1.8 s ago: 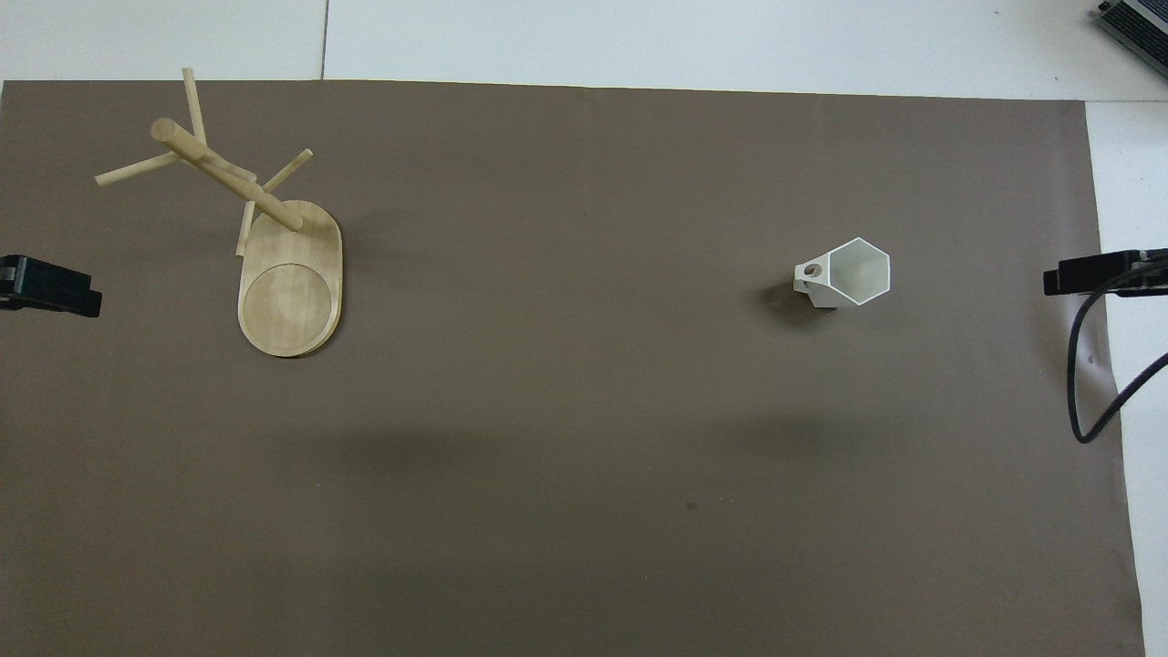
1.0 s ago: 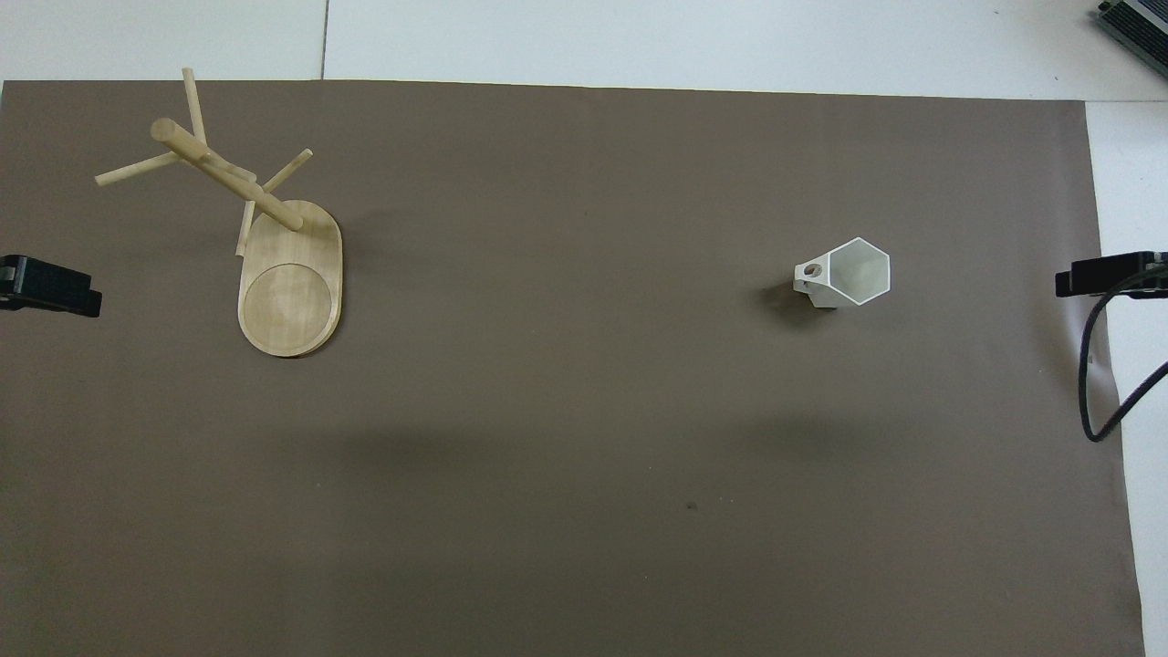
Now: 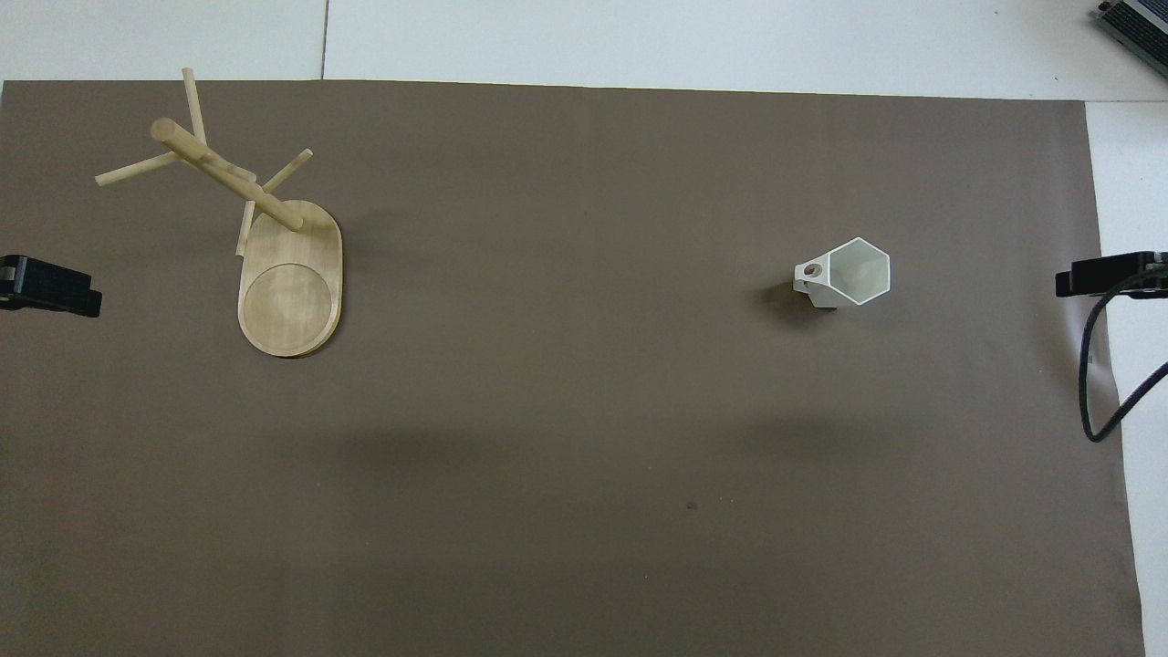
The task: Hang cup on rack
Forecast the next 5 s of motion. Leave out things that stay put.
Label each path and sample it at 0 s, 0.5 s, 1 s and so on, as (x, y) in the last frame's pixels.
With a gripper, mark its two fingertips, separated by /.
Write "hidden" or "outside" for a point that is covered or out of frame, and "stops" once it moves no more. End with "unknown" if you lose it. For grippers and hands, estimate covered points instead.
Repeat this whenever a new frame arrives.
robot's left gripper: (86, 303)/outside (85, 305)/outside (81, 310)/outside (95, 312)/outside (108, 311)/(3, 310) stops
robot's right gripper: (1160, 283)/(1066, 281) (1160, 283)/(1067, 281) (1152, 281)/(1059, 280) (1150, 280)/(1057, 280) (1149, 280)/(1055, 280) (1147, 280)/(1054, 280) (1145, 281)/(1052, 281) (1162, 272)/(1064, 275) (1108, 261)/(1015, 261) (1067, 247)/(979, 248) (1017, 235)/(937, 235)

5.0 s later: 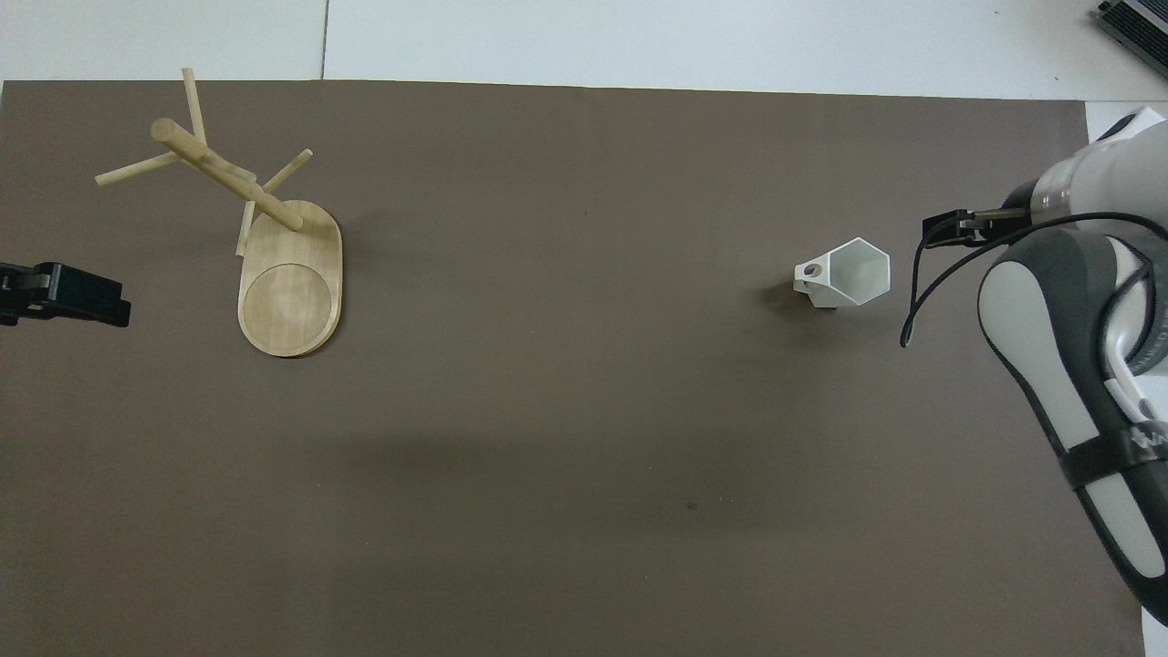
white hexagonal cup: (845, 274) (845, 274) (845, 274) (845, 274) (845, 274) (845, 274) (845, 274) (845, 273) (845, 269) (838, 264) (798, 244)
robot's left gripper: (115, 312)/(11, 313) (115, 312)/(11, 313) (119, 318)/(16, 319) (120, 319)/(16, 321) (120, 319)/(16, 321) (122, 323)/(19, 326) stops
robot's right gripper: (1012, 235)/(933, 235) (942, 241)/(871, 239) (921, 241)/(853, 238) (921, 242)/(853, 240) (932, 242)/(863, 240) (935, 242)/(866, 241) (931, 250)/(862, 249) (909, 256)/(864, 256) (884, 253)/(880, 253) (878, 253)/(875, 253) (841, 234)/(838, 233)

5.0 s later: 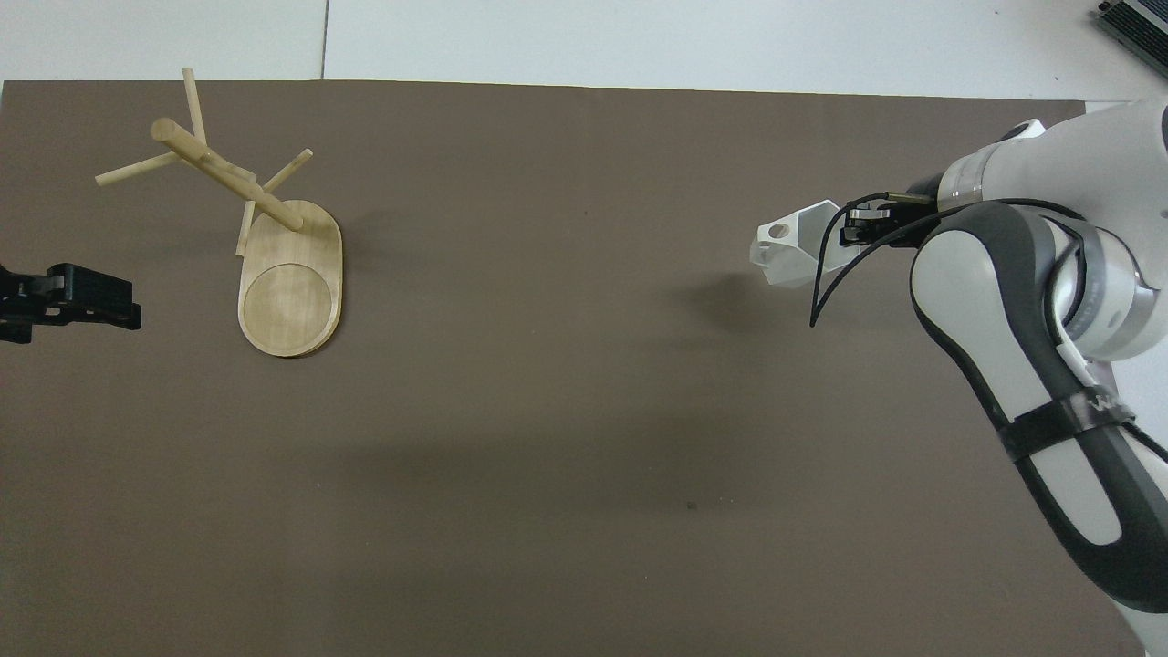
white hexagonal cup: (803, 245) (704, 234) (632, 226) (547, 204) (490, 195) (451, 200) (426, 208) (418, 214) (418, 214) (415, 212) (401, 207)
robot's left gripper: (127, 316)/(24, 330) (169, 302)/(79, 337) (253, 270)/(189, 342) (316, 197)/(298, 286) (340, 183)/(334, 270) (379, 187)/(376, 273) (379, 187)/(377, 272) (391, 181)/(391, 267) (397, 194)/(397, 260) (396, 196)/(396, 259) (383, 192)/(385, 254)
robot's right gripper: (845, 234)/(843, 234) (749, 224)/(746, 224) (682, 219)/(679, 218) (599, 201)/(596, 200) (539, 190)/(536, 189) (493, 201)/(490, 200) (483, 206)/(480, 205) (473, 214)/(470, 212) (474, 214)/(471, 213) (474, 213)/(470, 211) (503, 224)/(449, 201)

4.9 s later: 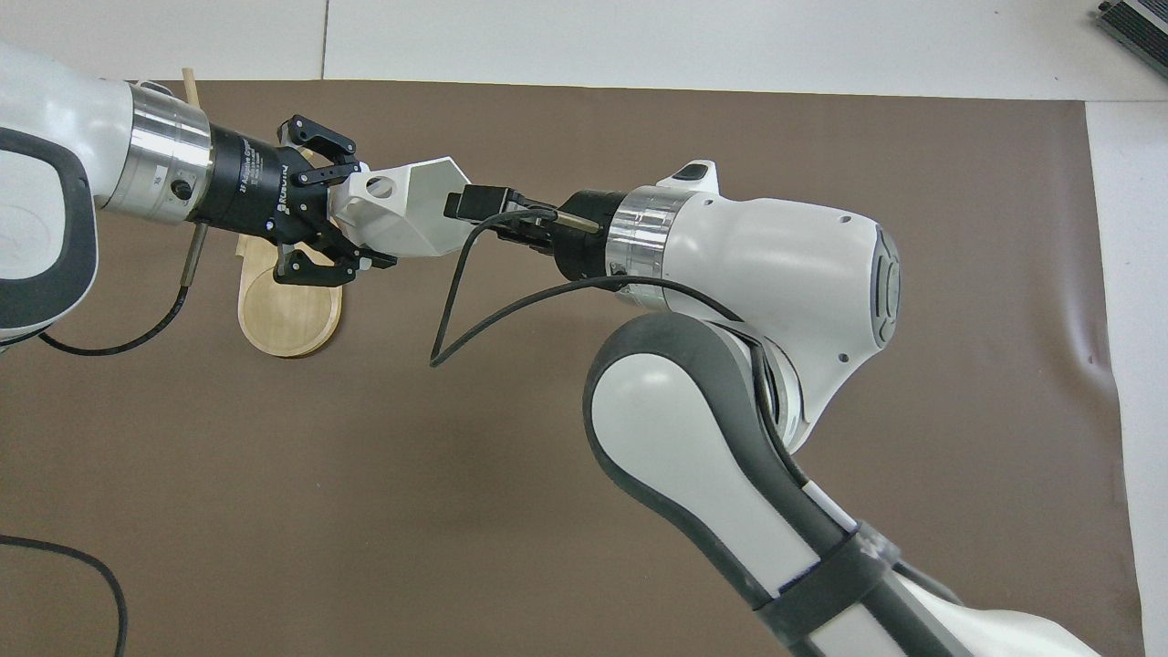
white hexagonal cup: (405, 208) (384, 204) (363, 199) (339, 191) (313, 188) (300, 186) (287, 185) (271, 188) (261, 189) stops
robot's left gripper: (385, 192)/(387, 255) (358, 189)/(369, 246) (330, 207)/(355, 253) (308, 210)/(340, 247) (286, 214)/(323, 243) (271, 215)/(311, 239) (268, 219)/(309, 239) (254, 224)/(296, 237) (250, 232)/(292, 239) stops
robot's right gripper: (496, 221)/(452, 203) (521, 221)/(455, 191) (612, 171)/(541, 161) (760, 138)/(690, 154) (927, 170)/(862, 200) (1013, 188)/(942, 219) (1104, 220)/(1017, 233) (1127, 238)/(1032, 239) (1154, 251)/(1053, 251) (1166, 278)/(1067, 275) outside/(1075, 277)

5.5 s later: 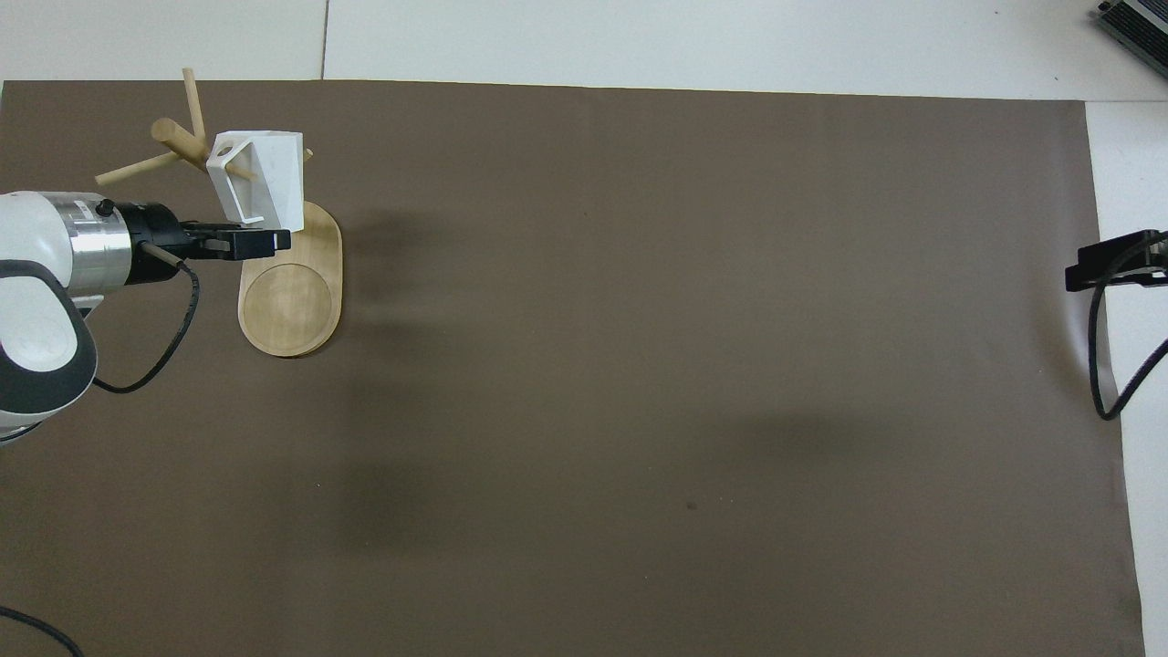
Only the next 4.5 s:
robot's left gripper: (238, 232)/(282, 236) (197, 243)/(258, 252) (161, 261)/(222, 287) (162, 262)/(206, 328) (167, 247)/(169, 335) (175, 249)/(129, 327) (173, 264)/(86, 303) (108, 291)/(2, 295) (104, 300)/outside (108, 304)/(2, 306)

